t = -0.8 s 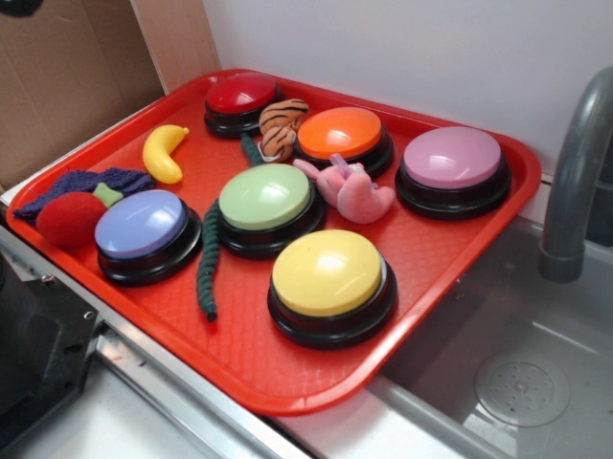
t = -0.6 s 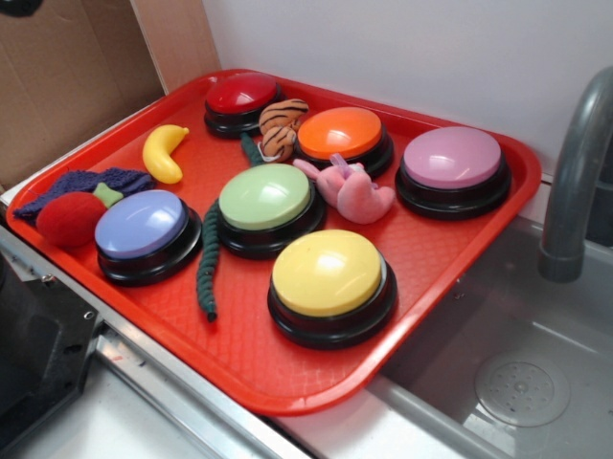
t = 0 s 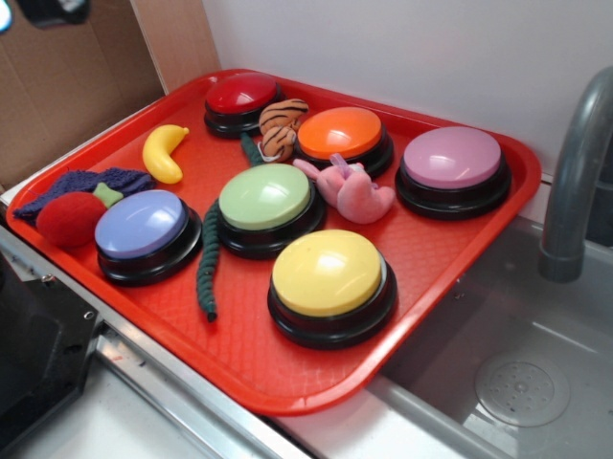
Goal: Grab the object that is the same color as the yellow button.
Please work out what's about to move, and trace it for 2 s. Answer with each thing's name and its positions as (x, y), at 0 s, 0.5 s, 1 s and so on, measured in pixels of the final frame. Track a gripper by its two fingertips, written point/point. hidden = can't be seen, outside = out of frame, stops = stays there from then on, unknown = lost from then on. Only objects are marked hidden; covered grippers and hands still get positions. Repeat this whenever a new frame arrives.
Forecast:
robot's right gripper: (8, 35)/(71, 29) (68, 81)/(135, 63) (117, 136)/(180, 120) (140, 166)/(199, 150) (149, 161)/(188, 152)

